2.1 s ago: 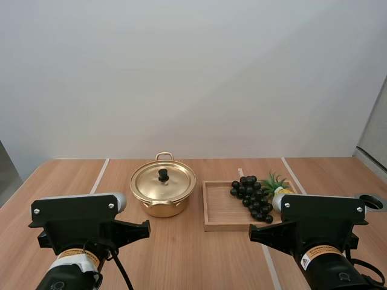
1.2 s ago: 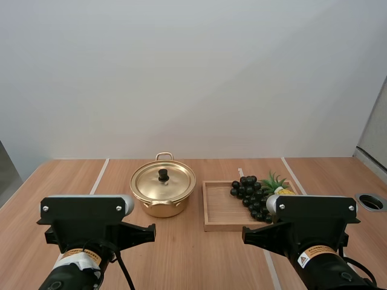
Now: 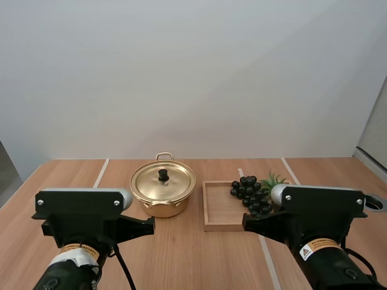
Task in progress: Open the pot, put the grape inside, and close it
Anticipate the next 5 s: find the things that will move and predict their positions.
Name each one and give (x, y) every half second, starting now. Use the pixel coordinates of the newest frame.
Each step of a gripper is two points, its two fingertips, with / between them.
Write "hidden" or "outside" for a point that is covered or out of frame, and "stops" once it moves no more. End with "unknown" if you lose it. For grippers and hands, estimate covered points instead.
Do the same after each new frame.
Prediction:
robot's left gripper: (114, 195)/(114, 195) (74, 103)/(74, 103) (53, 39)/(53, 39) outside (88, 19)/(102, 20) (71, 29)/(118, 35) (121, 91)/(150, 110) (140, 132)/(158, 151) (155, 142)/(169, 158) (155, 150)/(167, 166) (159, 154)/(171, 170)
robot's right gripper: (278, 199)/(278, 199) (320, 91)/(320, 91) (338, 45)/(338, 45) (303, 42)/(303, 42) (291, 45)/(302, 46) (275, 48)/(318, 52) (275, 68)/(318, 63) (275, 72)/(317, 64) (266, 88)/(306, 78) stops

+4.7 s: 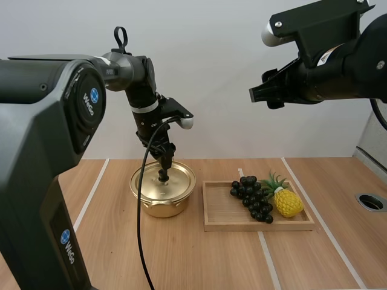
gold pot lid with black knob: (163, 181) (163, 181) (163, 180) (161, 169) (155, 117) (151, 86) hidden hidden hidden hidden hidden
robot's left gripper: (156, 151)/(168, 167) (160, 161)/(171, 175) (160, 167)/(172, 181) (164, 172)/(168, 177) (158, 141)/(163, 147) (137, 18)/(148, 26) outside outside outside outside outside
robot's right gripper: (266, 91)/(305, 81) (266, 91)/(305, 81) (266, 92)/(305, 81) (266, 92)/(305, 81) (266, 92)/(305, 81) (265, 95)/(304, 84) (255, 134)/(288, 124) (244, 177)/(271, 168) (242, 188)/(266, 179) (242, 194)/(264, 185) (240, 201)/(261, 192)

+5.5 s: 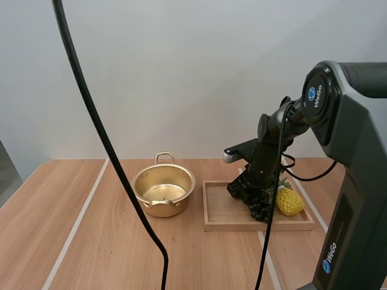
bunch of dark grapes: (252, 198) (231, 161) (209, 123) (179, 117) (148, 153) (157, 176) (166, 182) (162, 185) (162, 181) (163, 179) (166, 187)
robot's right gripper: (244, 201)/(257, 196) (248, 164)/(261, 158) (230, 109)/(243, 104) (163, 107)/(171, 103) (143, 151)/(149, 147) (153, 171)/(158, 167) (166, 183)/(170, 179) (162, 192)/(167, 189) (162, 193)/(167, 189) (161, 181)/(166, 178) (168, 195)/(172, 192)

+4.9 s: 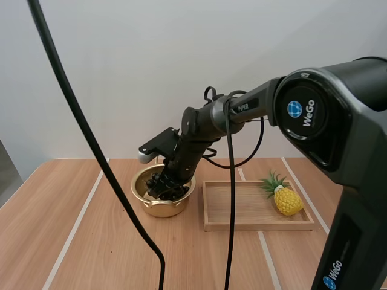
robot's right gripper: (168, 194)/(172, 191) (167, 195)/(172, 191) (156, 198)/(174, 183) (147, 153)/(169, 139) (175, 97)/(204, 85) (232, 53)/(273, 36) (284, 44)/(336, 28) (281, 62)/(315, 55) (278, 82)/(278, 82) (267, 131)/(267, 131) (267, 131)/(267, 131)

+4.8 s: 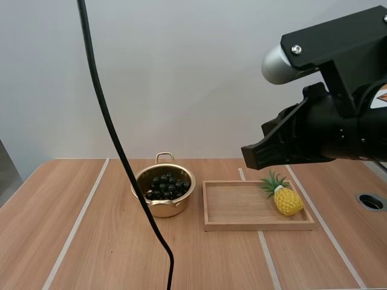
gold pot lid with black knob: hidden (112, 1) (148, 92) (153, 137) (159, 169) (162, 179) stops
robot's left gripper: outside outside (147, 77)/(155, 84) (154, 131)/(159, 138) (162, 161)/(166, 167) (165, 172)/(168, 178) (166, 174)/(169, 179) (162, 166)/(172, 181) (154, 104)/(169, 123) (115, 19)/(146, 48) outside

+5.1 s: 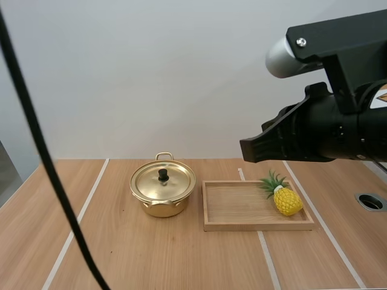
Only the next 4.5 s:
robot's left gripper: outside outside (57, 89)/(58, 89) (74, 108)/(74, 108) (93, 148)/(93, 148) (103, 184)/(103, 184) (106, 205)/(106, 205) stops
robot's right gripper: (267, 131)/(267, 131) (267, 131)/(267, 131) (326, 92)/(326, 92) (312, 127)/(312, 127) (289, 166)/(289, 166) (278, 212)/(278, 212) (277, 215)/(277, 215) stops

